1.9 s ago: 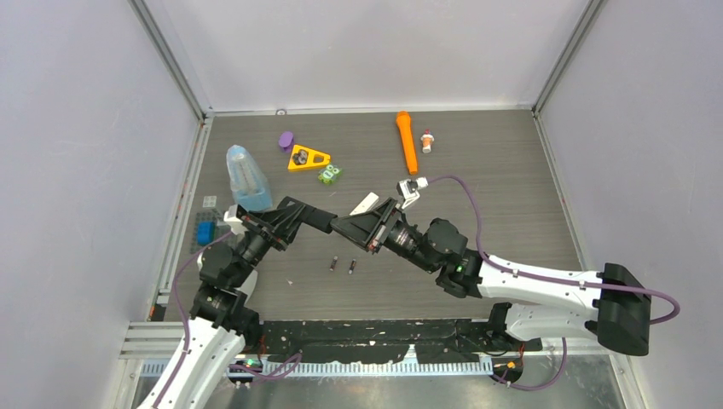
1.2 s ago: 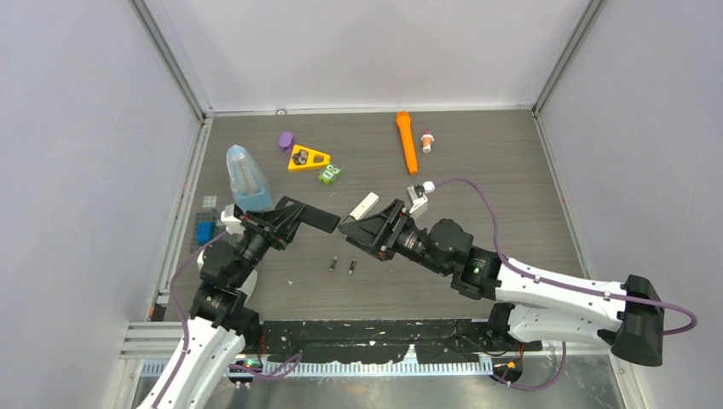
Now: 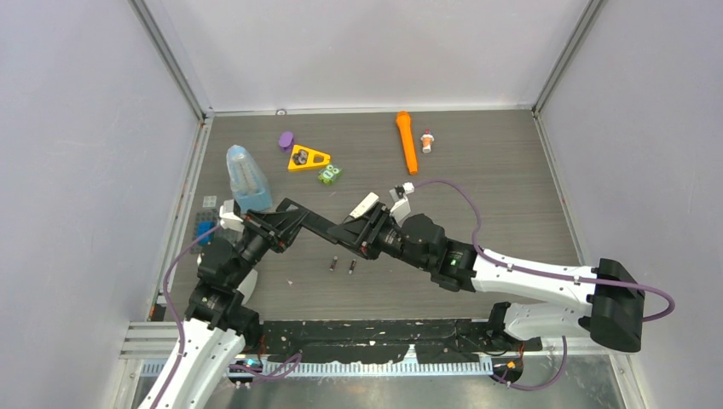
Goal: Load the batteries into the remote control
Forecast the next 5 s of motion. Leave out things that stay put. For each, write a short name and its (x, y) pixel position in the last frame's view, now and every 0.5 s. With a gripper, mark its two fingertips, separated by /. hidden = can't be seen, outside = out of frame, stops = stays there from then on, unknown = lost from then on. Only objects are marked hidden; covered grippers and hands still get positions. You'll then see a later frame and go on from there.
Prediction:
black remote control: (310, 220) (306, 215) (303, 210) (314, 232) (316, 248) (315, 264) (316, 265) (392, 222) (454, 223) (451, 224) (446, 225)
robot's left gripper: (305, 210)/(304, 208) (301, 205)/(300, 203) (299, 201)/(298, 199) (311, 217)/(312, 217) (324, 243)/(325, 245) (323, 254)/(322, 257) (324, 253)/(323, 257) (307, 240)/(324, 244) (290, 246)/(315, 245) (287, 244)/(313, 243) (291, 240)/(318, 238)
robot's right gripper: (330, 230)/(334, 235) (321, 223)/(323, 227) (317, 220)/(320, 224) (355, 217)/(370, 220) (344, 260)/(359, 243) (318, 274)/(325, 262) (316, 273)/(317, 270) (386, 227)/(390, 226) (461, 229)/(465, 228) (446, 225)/(459, 223) (412, 209)/(429, 208)

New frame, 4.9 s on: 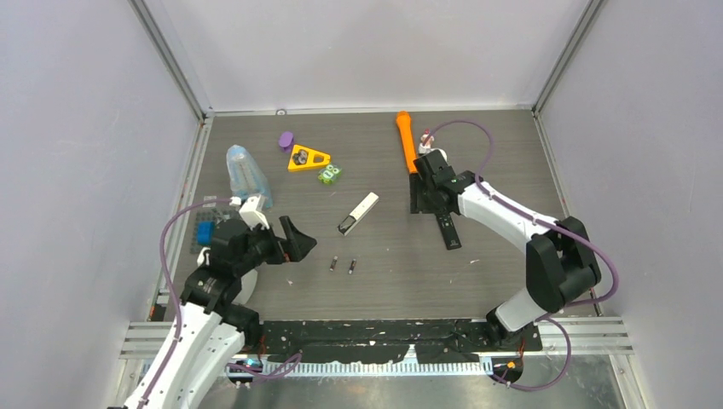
white remote control: (358, 212) (358, 212) (358, 212) (361, 217) (374, 231) (386, 241) (384, 242) (388, 238) (390, 236) (393, 235) (400, 236)
robot's left gripper: (289, 242)/(315, 240) (325, 193)/(356, 200) (349, 210)/(375, 222) (354, 216)/(360, 218) (378, 229)/(383, 232) (386, 252)/(387, 252) (386, 251)/(385, 250) (392, 245)/(392, 244) (393, 237)/(392, 239) (341, 207)/(357, 238) (358, 220)/(369, 259)
robot's right gripper: (415, 209)/(432, 208) (408, 229)/(429, 230) (423, 224)/(448, 224) (425, 225)/(451, 225) (406, 232)/(424, 222) (409, 237)/(420, 203) (395, 217)/(401, 206) (397, 217)/(401, 215) (398, 218)/(400, 220) (401, 215)/(402, 224) (407, 222)/(410, 234)

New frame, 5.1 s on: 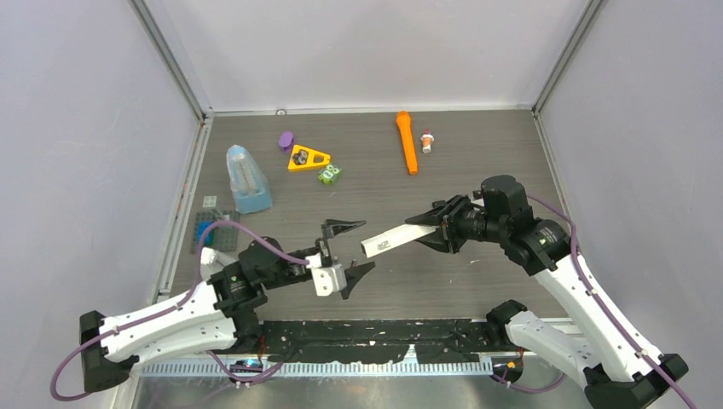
white remote control: (401, 236) (403, 241) (403, 243) (403, 242) (403, 242) (388, 233) (365, 225) (364, 233) (367, 242) stops
white battery cover: (401, 236) (403, 241) (403, 243) (403, 242) (403, 242) (388, 233) (365, 224) (364, 232) (367, 241) stops
robot's left gripper: (366, 224)/(375, 263) (373, 229)/(379, 262) (381, 240)/(385, 265) (388, 241)/(391, 262) (389, 241)/(391, 258) (381, 233)/(386, 248) (351, 225)/(358, 237) (353, 239)/(358, 253) (356, 242)/(360, 256) (355, 239)/(359, 254) (357, 237)/(362, 261)
robot's right gripper: (407, 222)/(410, 235) (410, 229)/(412, 243) (410, 231)/(412, 244) (410, 229)/(412, 243) (410, 229)/(411, 243) (413, 214)/(416, 245) (408, 223)/(414, 232) (399, 216)/(395, 226) (387, 234)/(381, 241) (389, 231)/(384, 236) (391, 229)/(385, 235)

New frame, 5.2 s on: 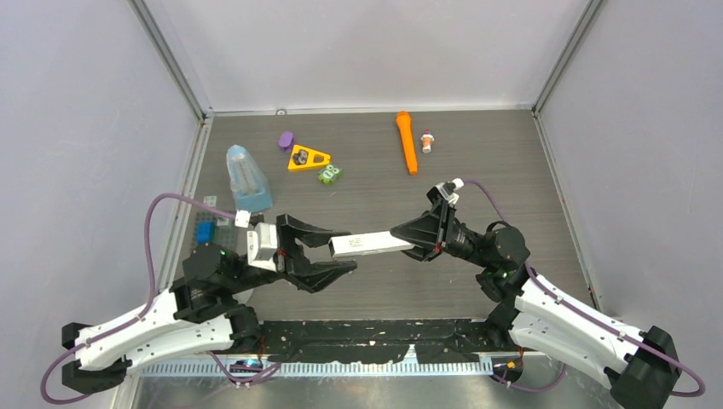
white remote control: (373, 243) (373, 244) (373, 243) (369, 245) (365, 247) (352, 244) (345, 244) (349, 246) (355, 248) (347, 259) (338, 253)
white battery cover: (373, 242) (373, 243) (373, 242) (369, 244) (365, 246) (352, 243) (345, 242) (351, 244) (358, 236) (368, 206) (373, 225)
robot's left gripper: (353, 236)/(359, 263) (363, 239)/(367, 258) (364, 240)/(368, 255) (358, 237)/(363, 252) (353, 242)/(357, 256) (348, 244)/(352, 258) (337, 238)/(342, 251) (343, 241)/(348, 254) (354, 243)/(359, 255) (349, 255)/(355, 265) (337, 248)/(344, 257)
robot's right gripper: (391, 230)/(385, 236) (390, 231)/(384, 238) (390, 232)/(384, 238) (377, 236)/(372, 242) (378, 241)/(374, 244) (375, 241)/(371, 247) (375, 237)/(376, 240) (382, 244)/(384, 245) (393, 237)/(393, 237) (400, 207)/(401, 207) (393, 230)/(394, 231)

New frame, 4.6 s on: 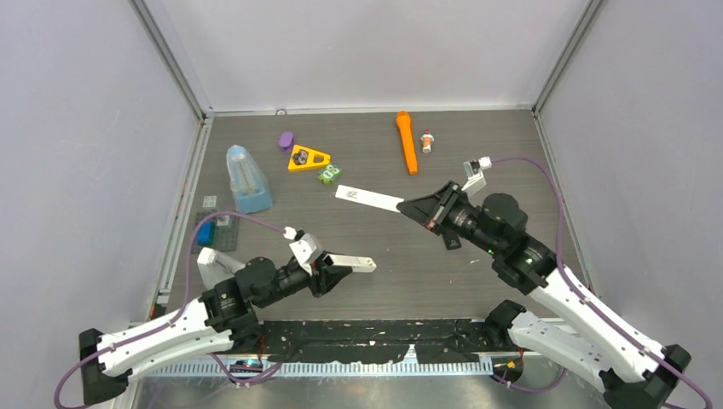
white remote control: (345, 262) (337, 251) (337, 270) (337, 289) (338, 308) (339, 304) (341, 296) (336, 277) (336, 262) (336, 248) (317, 241)
white battery cover: (371, 199) (374, 232) (372, 235) stops
robot's left gripper: (345, 257)/(352, 267) (334, 246)/(342, 254) (335, 255)/(341, 266) (338, 285)/(337, 301) (339, 301)/(334, 318) (350, 297)/(345, 313) (351, 270)/(341, 322) (325, 241)/(345, 273) (322, 232)/(335, 243) (337, 233)/(341, 236) (313, 229)/(319, 232)
robot's right gripper: (398, 205)/(398, 206) (393, 234)/(396, 235) (384, 239)/(408, 238) (365, 282)/(361, 264) (378, 320)/(357, 295) (369, 323)/(354, 302) (359, 315)/(356, 309) (350, 299)/(350, 293) (345, 275)/(345, 271) (337, 270)/(336, 266) (346, 265)/(351, 253)

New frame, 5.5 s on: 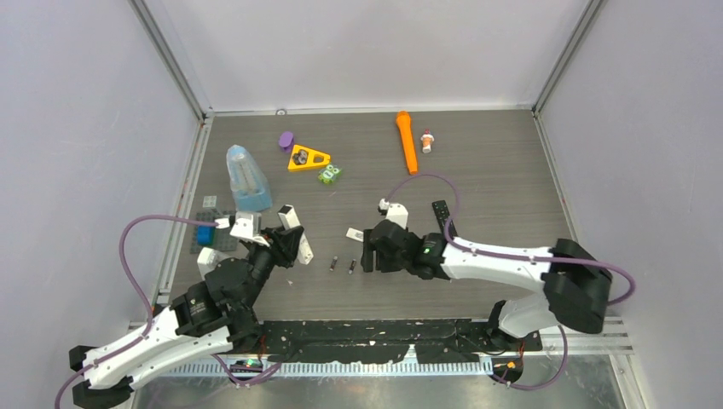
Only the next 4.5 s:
white remote control: (296, 235) (284, 236) (275, 238) (281, 240) (309, 240) (337, 240) (345, 243) (340, 238) stops
small black battery: (333, 263) (333, 263) hidden hidden hidden (366, 247) (352, 252) (347, 251) hidden hidden
robot's left gripper: (293, 224)/(302, 225) (280, 225)/(289, 226) (272, 228)/(280, 228) (269, 230)/(277, 230) (293, 235)/(301, 237) (338, 228)/(343, 230) (345, 229)/(348, 230) (339, 225)/(340, 224) stops
robot's right gripper: (362, 262)/(385, 260) (339, 259)/(356, 257) (333, 262)/(346, 260) (338, 259)/(340, 259) (360, 238)/(362, 238) (363, 239)/(365, 238) (352, 248)/(353, 247) (347, 248)/(348, 247) (345, 249)/(346, 247) (340, 256)/(344, 253)

